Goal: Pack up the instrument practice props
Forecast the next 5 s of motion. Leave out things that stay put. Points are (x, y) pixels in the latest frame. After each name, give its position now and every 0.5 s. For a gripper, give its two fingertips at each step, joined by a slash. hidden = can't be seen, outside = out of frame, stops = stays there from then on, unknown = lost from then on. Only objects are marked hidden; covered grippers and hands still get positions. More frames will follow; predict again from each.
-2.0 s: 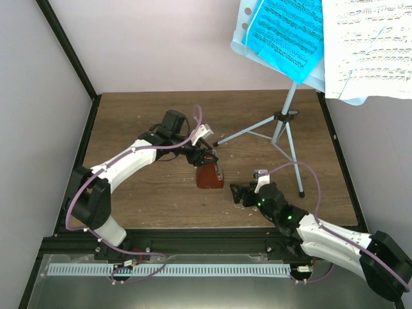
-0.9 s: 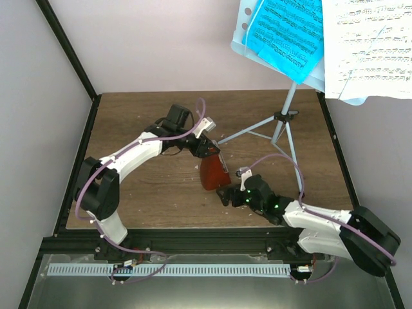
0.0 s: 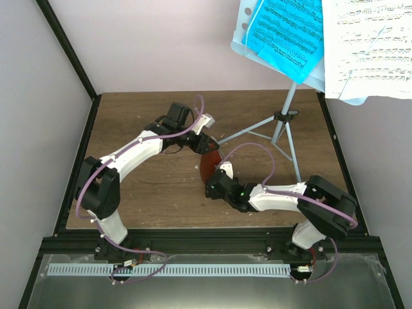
red-brown metronome: (213, 167) (212, 166) (213, 167) (216, 171) (215, 171) (205, 172) (188, 165) (161, 151) stops
robot's left gripper: (210, 142)/(217, 147) (209, 140)/(216, 145) (212, 143)/(219, 150) (211, 154)/(220, 167) (169, 129)/(185, 140) (164, 132)/(181, 141) (158, 131)/(177, 139) (150, 128)/(171, 135) (146, 128)/(168, 134) stops
robot's right gripper: (206, 183)/(225, 182) (211, 183)/(218, 182) (207, 182)/(228, 178) (227, 179)/(248, 175) (237, 178)/(250, 180) (213, 184)/(222, 179) (193, 180)/(200, 175) (166, 168)/(174, 161) (188, 173)/(203, 160) (242, 144)/(263, 141) (277, 130)/(297, 133)

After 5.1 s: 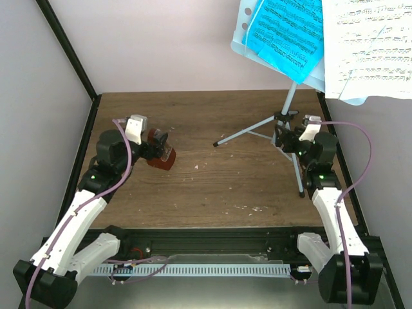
red-brown metronome: (161, 151) (161, 151) (161, 151) (161, 151) (160, 151) (157, 152) (146, 152) (140, 153) stops
light blue music stand: (306, 76) (306, 76) (306, 76) (301, 77) (285, 77) (251, 76) (231, 81) (223, 86) stops
white sheet music: (373, 40) (373, 40) (373, 40) (367, 41) (349, 41) (309, 40) (279, 45) (267, 51) stops
blue sheet music: (294, 29) (294, 29) (294, 29) (289, 30) (271, 31) (232, 33) (208, 38) (200, 42) stops
robot's left gripper: (145, 128)/(167, 134) (148, 128)/(169, 135) (149, 129)/(170, 136) (149, 129)/(170, 136) (149, 129)/(170, 136) (149, 129)/(170, 136) (150, 130)/(170, 136) (150, 130)/(170, 136) (148, 129)/(169, 135) (151, 129)/(170, 136) (181, 108)/(191, 119)
robot's right gripper: (277, 126)/(296, 128) (279, 109)/(295, 108) (277, 100)/(290, 96) (276, 102)/(283, 100) (254, 105)/(257, 103) (224, 106)/(227, 104) (214, 110)/(218, 108) (205, 117)/(213, 115) (215, 140)/(237, 137) (295, 125)/(317, 134) (320, 79)/(340, 80)

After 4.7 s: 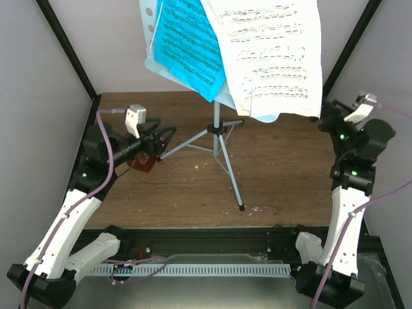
white sheet music: (267, 53) (266, 53) (267, 53) (267, 53) (267, 52) (267, 53) (278, 58) (331, 78) (305, 117) (289, 144) (288, 153)
robot's left gripper: (161, 120)/(176, 129) (201, 106)/(208, 116) (230, 96)/(235, 105) (245, 84)/(249, 90) (260, 78)/(264, 83) (265, 82)/(265, 82) (264, 84)/(264, 85) (264, 84)/(264, 84) (253, 83)/(261, 96) (199, 97)/(210, 108) (174, 114)/(186, 119)
robot's right gripper: (314, 95)/(333, 102) (319, 85)/(340, 81) (308, 103)/(327, 90) (309, 93)/(318, 88) (309, 90)/(315, 86) (312, 86)/(312, 86) (316, 82)/(316, 82) (362, 85)/(362, 85) (318, 133)/(318, 133) (299, 160)/(299, 160) (296, 156)/(309, 170)

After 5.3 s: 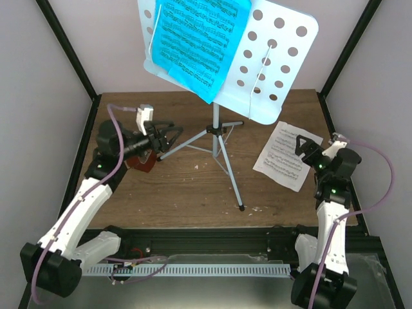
light blue music stand: (222, 88) (222, 88) (222, 88) (222, 85) (223, 82) (222, 76) (219, 68) stops
robot's left gripper: (174, 124)/(183, 130) (203, 126)/(208, 136) (210, 113)/(216, 122) (220, 114)/(221, 117) (220, 116)/(223, 119) (214, 111)/(218, 113) (211, 104)/(222, 108) (185, 114)/(207, 122) (144, 126)/(162, 127) (140, 123)/(156, 124) (141, 120)/(156, 123)
robot's right gripper: (299, 137)/(314, 147) (273, 144)/(285, 147) (271, 148)/(284, 147) (273, 149)/(288, 148) (274, 149)/(289, 149) (275, 150)/(290, 150) (275, 150)/(290, 151) (248, 154)/(260, 151) (208, 132)/(216, 129) (202, 108)/(207, 110) (195, 100)/(199, 101)

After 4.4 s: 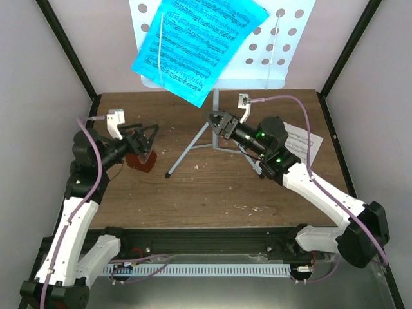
blue sheet music: (198, 41) (197, 40) (196, 39) (198, 40) (200, 41) (201, 42) (202, 40) (203, 41) (237, 44) (284, 54) (273, 98)
robot's left gripper: (142, 125)/(157, 126) (141, 123)/(156, 125) (139, 115)/(154, 120) (141, 114)/(155, 118) (144, 81)/(154, 85) (150, 52)/(160, 54) (160, 49)/(163, 49) (166, 51)/(166, 51) (166, 53)/(166, 53) (161, 51)/(168, 55) (143, 77)/(156, 83)
robot's right gripper: (204, 112)/(210, 113) (197, 101)/(201, 102) (195, 99)/(198, 100) (197, 95)/(200, 95) (195, 96)/(195, 96) (196, 95)/(196, 95) (197, 95)/(197, 95) (198, 94)/(198, 94) (203, 92)/(203, 92) (253, 103)/(253, 103) (254, 152)/(254, 152)

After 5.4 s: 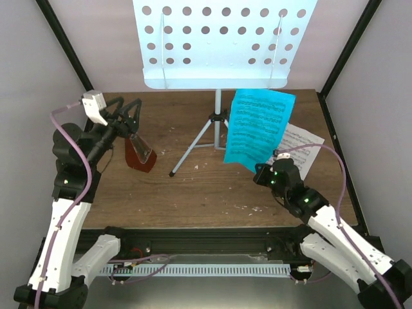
light blue music stand: (221, 67) (221, 67) (221, 67) (221, 67) (221, 67) (221, 67) (223, 69) (231, 77) (236, 82) (225, 84) (225, 84)
blue sheet music: (257, 127) (284, 130) (297, 147) (297, 150) stops
robot's left gripper: (123, 98)/(140, 100) (129, 124)/(147, 126) (131, 133)/(151, 138) (128, 135)/(149, 140) (133, 136)/(153, 142) (134, 137)/(154, 143) (134, 138)/(154, 144) (134, 138)/(154, 144) (134, 138)/(154, 144) (133, 138)/(154, 144) (136, 134)/(155, 139)
robot's right gripper: (257, 165)/(257, 165) (281, 167)/(281, 167) (281, 164)/(294, 177) (263, 145)/(275, 148) (241, 143)/(253, 138) (230, 135)/(238, 128) (226, 138)/(228, 136) (225, 144)/(227, 143) (223, 144)/(226, 143) (210, 146)/(223, 146) (234, 138)/(250, 137)

